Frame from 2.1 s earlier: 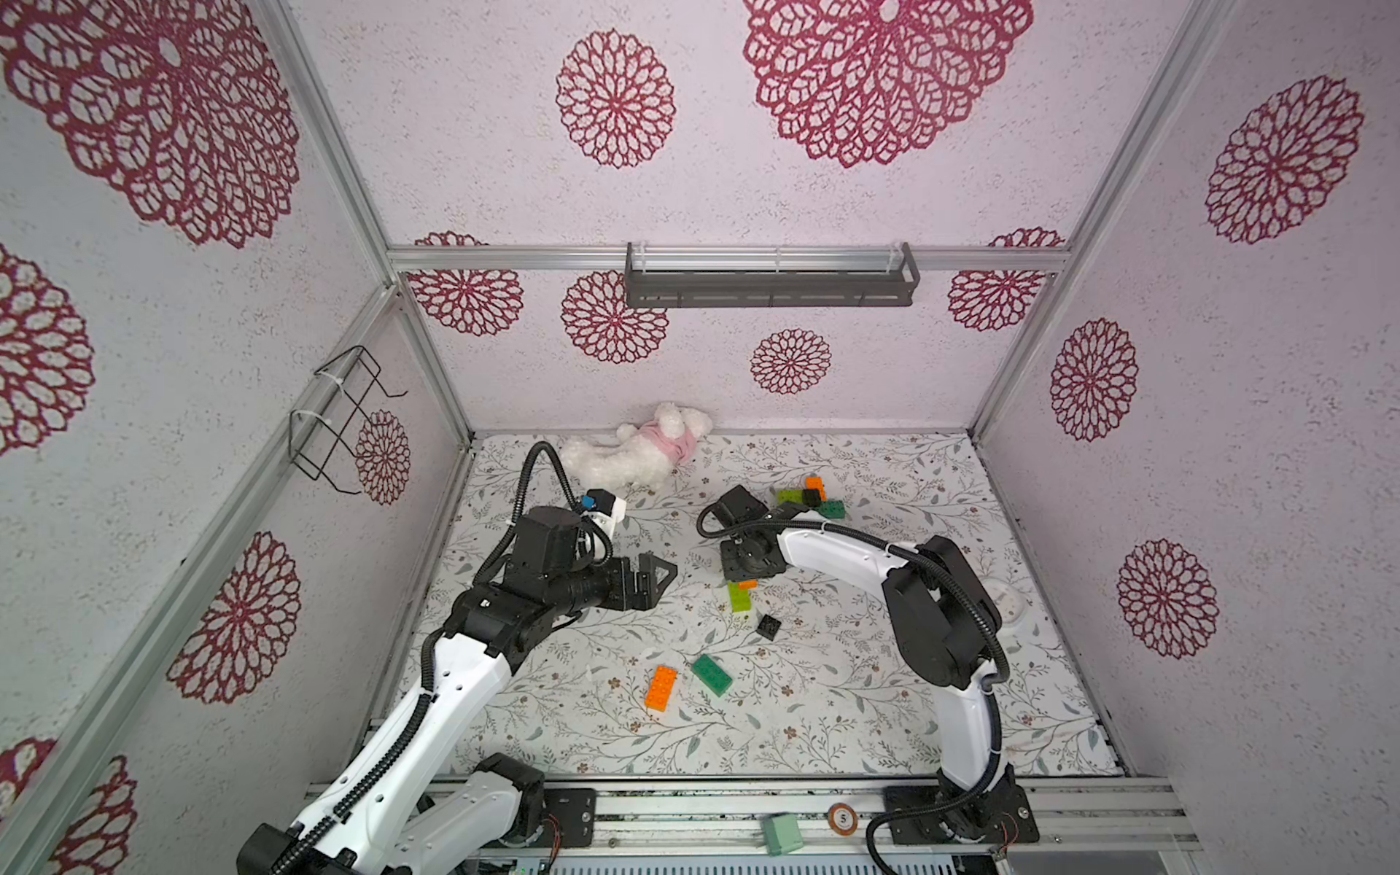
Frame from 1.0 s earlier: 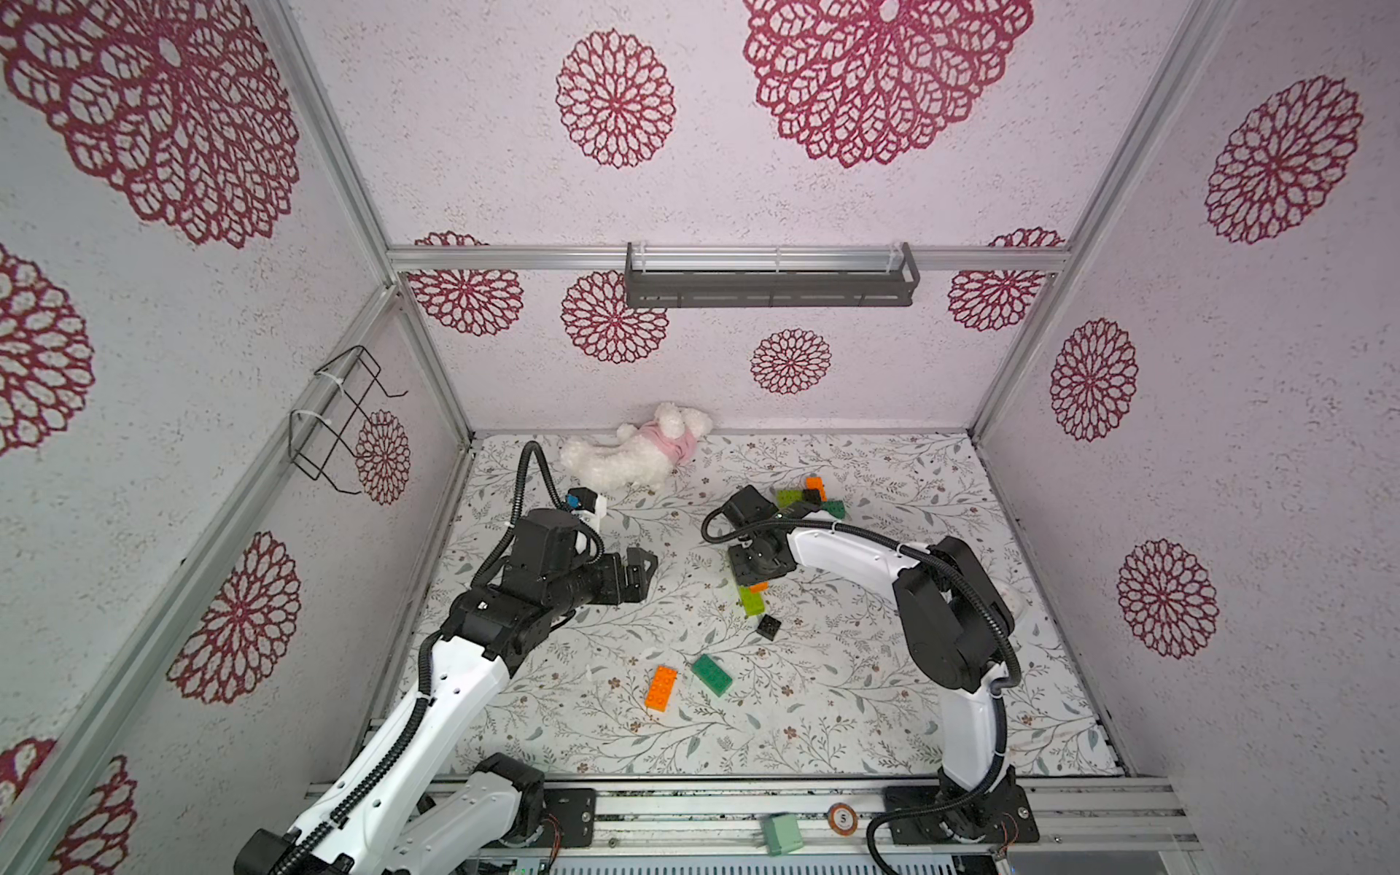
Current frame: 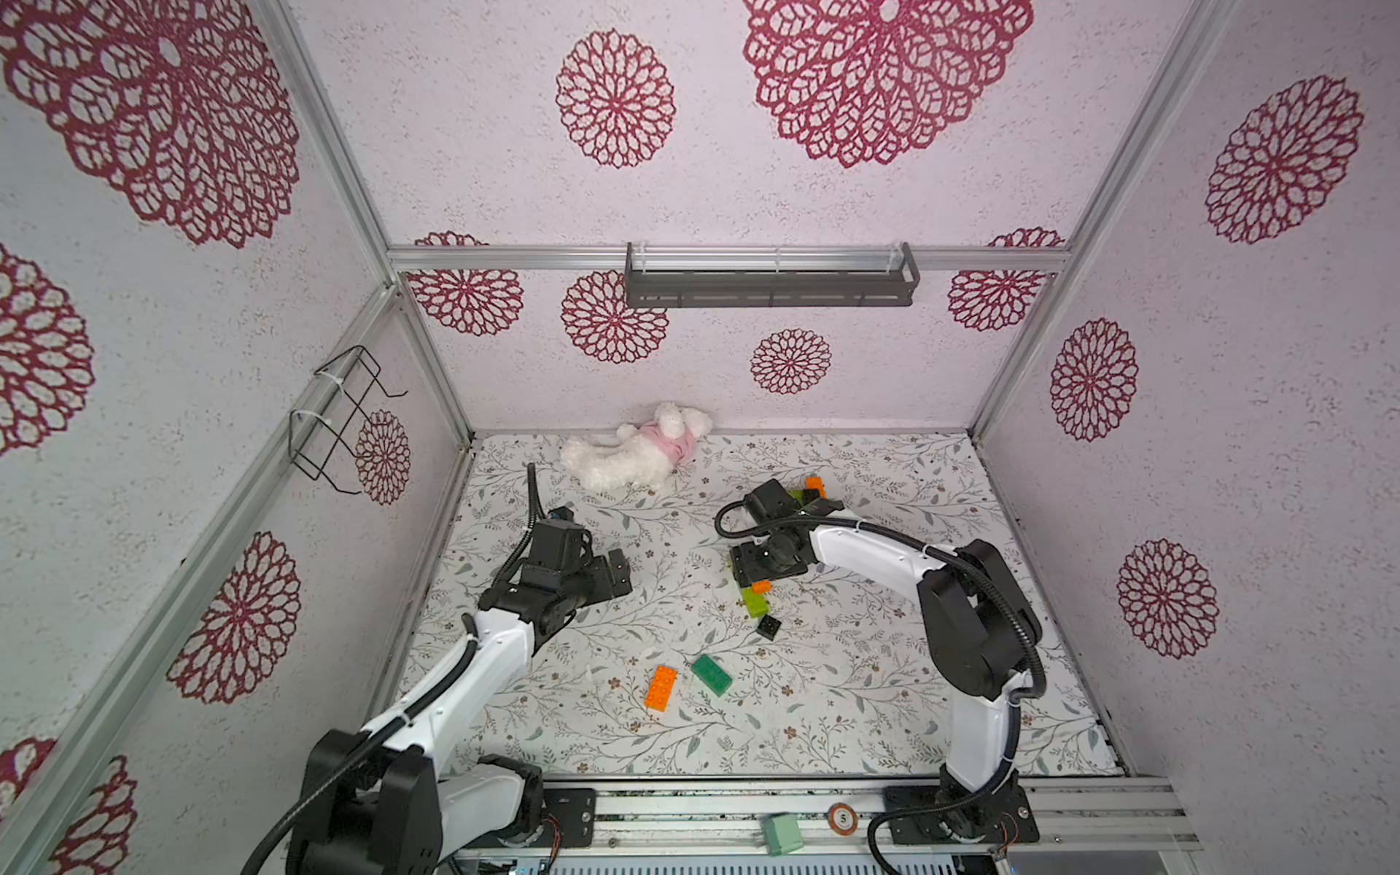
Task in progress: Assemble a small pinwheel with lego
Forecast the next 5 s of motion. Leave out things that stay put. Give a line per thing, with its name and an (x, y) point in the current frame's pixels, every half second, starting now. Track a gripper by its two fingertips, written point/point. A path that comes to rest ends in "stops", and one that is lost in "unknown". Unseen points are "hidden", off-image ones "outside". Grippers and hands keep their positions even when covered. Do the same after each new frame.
short lime green brick: hidden hidden hidden hidden hidden (702, 573) (731, 582) (737, 589) stops
robot's left gripper: (578, 582)/(629, 567) (576, 579)/(624, 565) (603, 581)/(646, 571) (605, 589)/(637, 584) (618, 584)/(635, 582) (690, 582)/(704, 590) (717, 586)/(727, 598) (718, 594)/(728, 607) stops
robot's right gripper: (736, 575)/(774, 567) (752, 566)/(799, 560) (750, 570)/(798, 565) (751, 575)/(798, 570) (753, 577)/(800, 572) (755, 565)/(799, 564) (763, 557)/(796, 561) (759, 566)/(793, 570) (754, 573)/(788, 577) stops

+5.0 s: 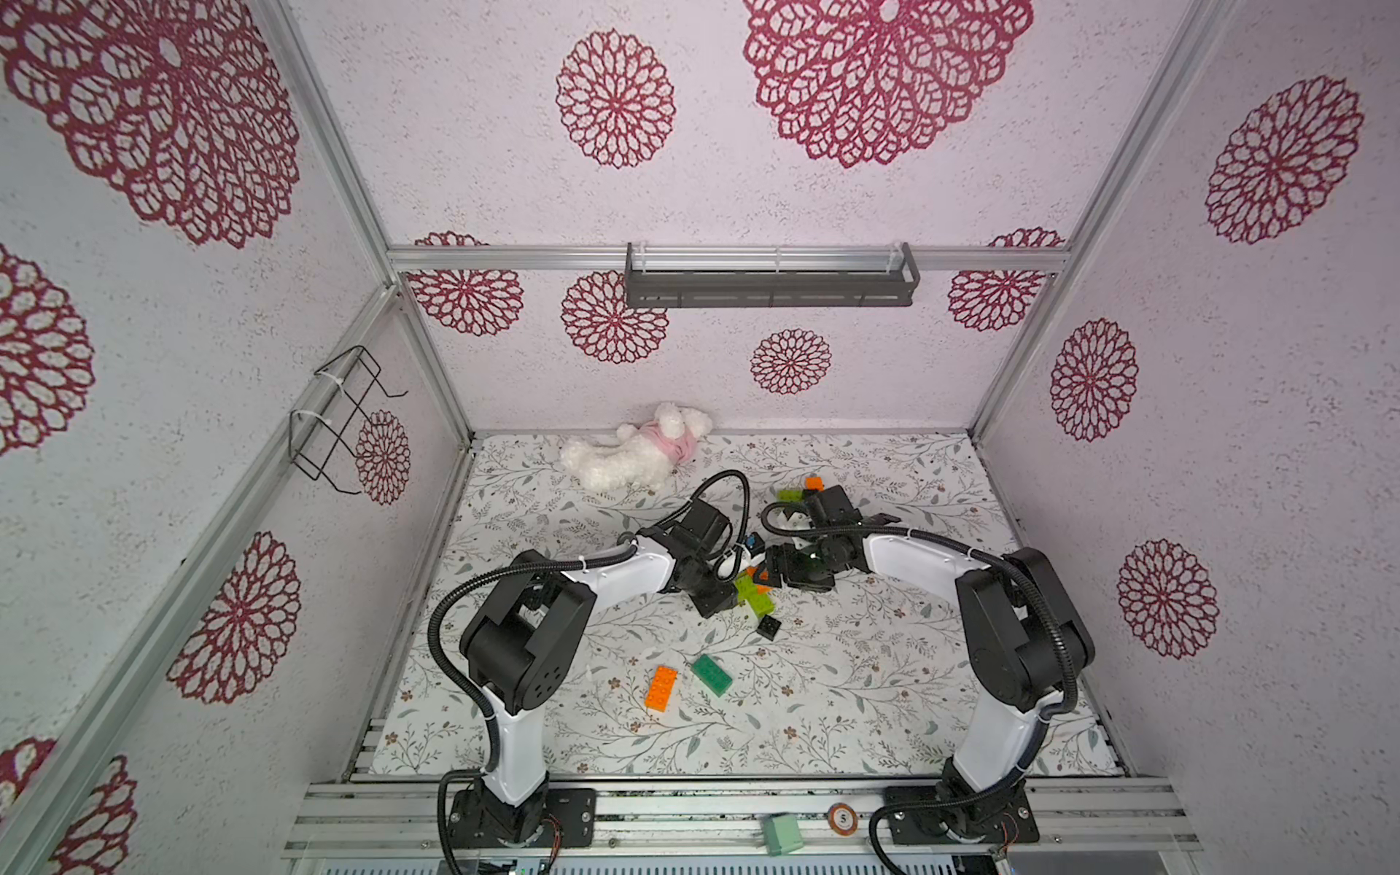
robot's left gripper: (726, 592)/(735, 606) (728, 595)/(737, 609) (728, 594)/(737, 608) (727, 594)/(736, 608) (726, 593)/(736, 607) (727, 591)/(736, 605) (730, 587)/(742, 602) (737, 576)/(750, 591) (714, 542)/(732, 555) (622, 491)/(668, 496) (568, 520)/(621, 507)

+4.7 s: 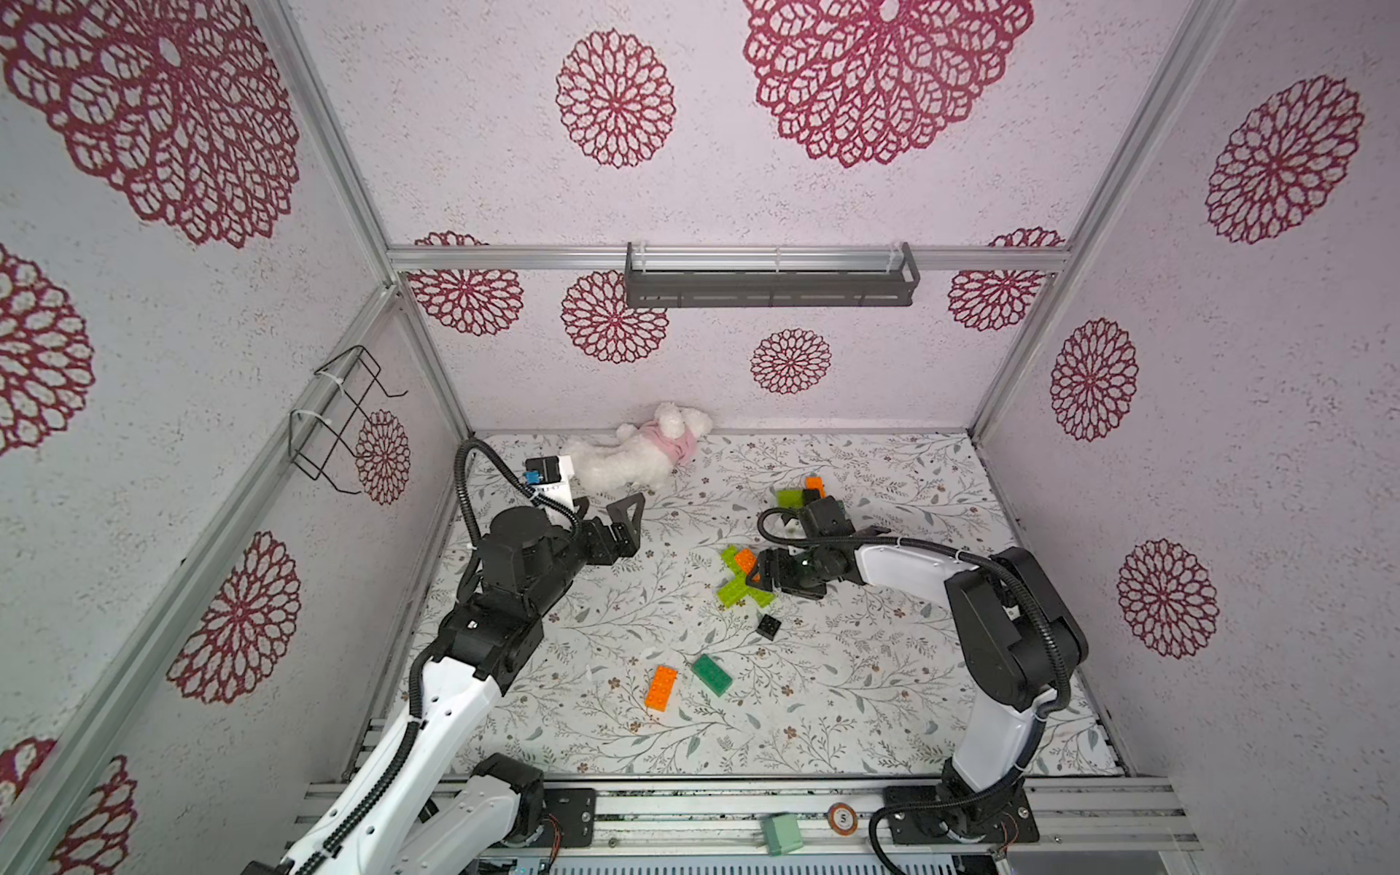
robot's left gripper: (588, 501)/(641, 497) (579, 537)/(630, 526) (612, 618)/(660, 607) (628, 673)/(672, 671) (638, 693)/(671, 698) (643, 697)/(666, 701) (634, 694)/(654, 698) (692, 636)/(711, 639) (713, 607)/(732, 610) stops
robot's right gripper: (747, 582)/(781, 588) (737, 571)/(778, 579) (726, 583)/(766, 589) (710, 586)/(749, 593) (722, 590)/(763, 597) (726, 585)/(768, 592) (731, 573)/(773, 579) (748, 550)/(783, 559) (746, 554)/(752, 556) (739, 567)/(743, 569) (734, 571)/(737, 572)

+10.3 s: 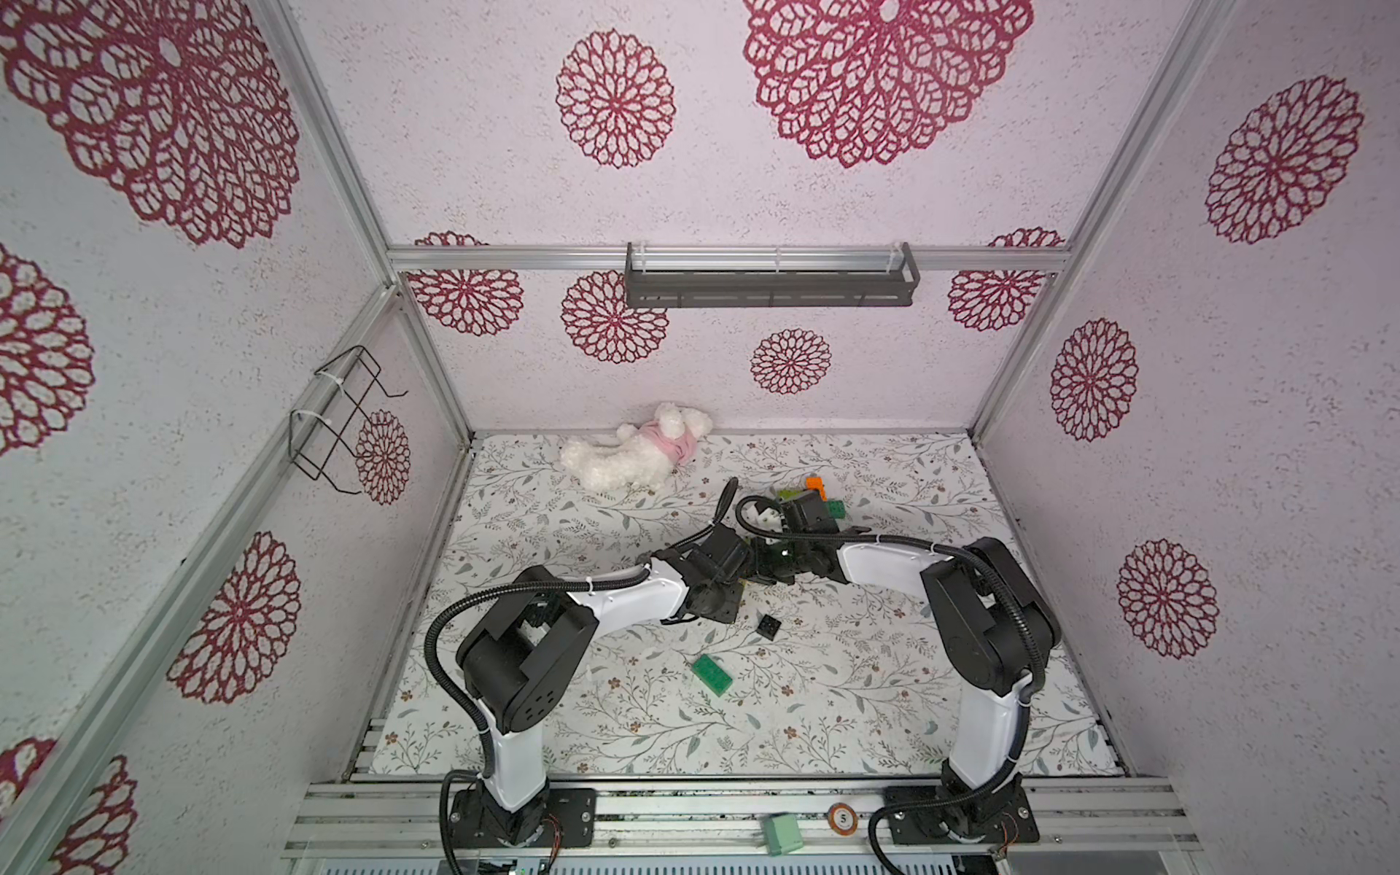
orange brick: hidden hidden (728, 588) (724, 588) (724, 588) (716, 587) (700, 580) stops
robot's left gripper: (712, 600)/(728, 605) (708, 598)/(730, 603) (694, 587)/(725, 592) (655, 565)/(696, 565) (601, 548)/(656, 540) (597, 553)/(652, 546) (591, 556)/(646, 549) (613, 566)/(665, 560) (617, 583)/(665, 572) (613, 591)/(661, 577) (613, 597)/(660, 582)
robot's right gripper: (732, 574)/(734, 574) (733, 574)/(735, 574) (729, 570)/(733, 571) (718, 553)/(738, 559) (739, 570)/(775, 579) (715, 569)/(749, 579) (715, 587)/(751, 594) (716, 678)/(750, 660) (714, 702)/(744, 679) (710, 705)/(734, 684) (709, 705)/(730, 686)

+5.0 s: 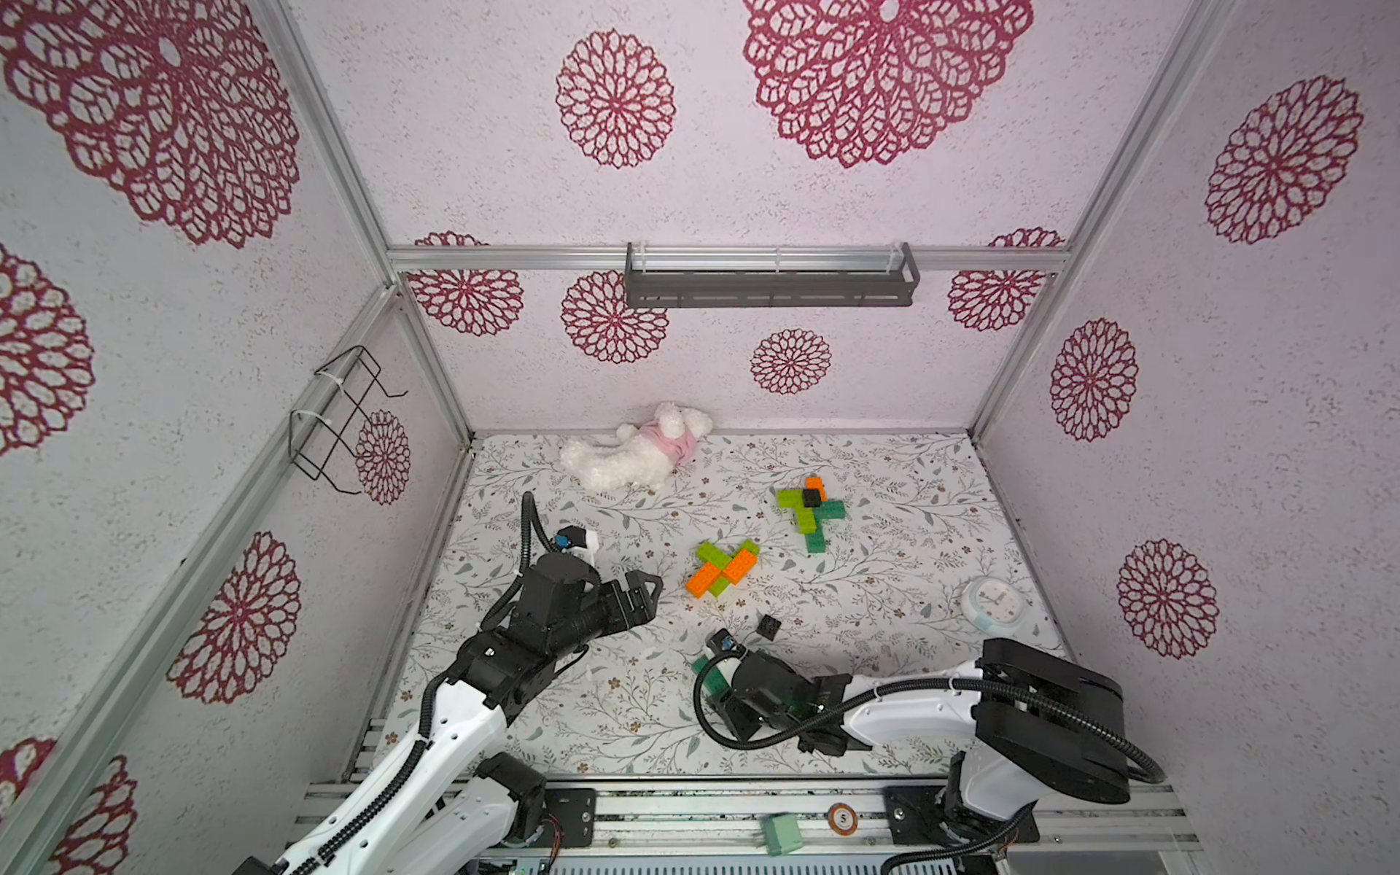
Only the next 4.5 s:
dark green brick: (711, 674) (711, 673) (711, 672) (717, 664) (732, 613) (739, 596) (739, 595) (739, 591) stops
robot's left gripper: (613, 597)/(660, 582) (613, 599)/(660, 581) (615, 599)/(662, 581) (616, 596)/(664, 578) (640, 569)/(688, 557) (678, 569)/(705, 564) (701, 568)/(708, 566) (712, 563)/(717, 562) (721, 562)/(725, 561) (724, 567)/(727, 567)
robot's right gripper: (709, 705)/(730, 686) (710, 707)/(730, 688) (712, 700)/(730, 684) (718, 696)/(731, 684) (742, 626)/(756, 615) (734, 609)/(746, 599) stops

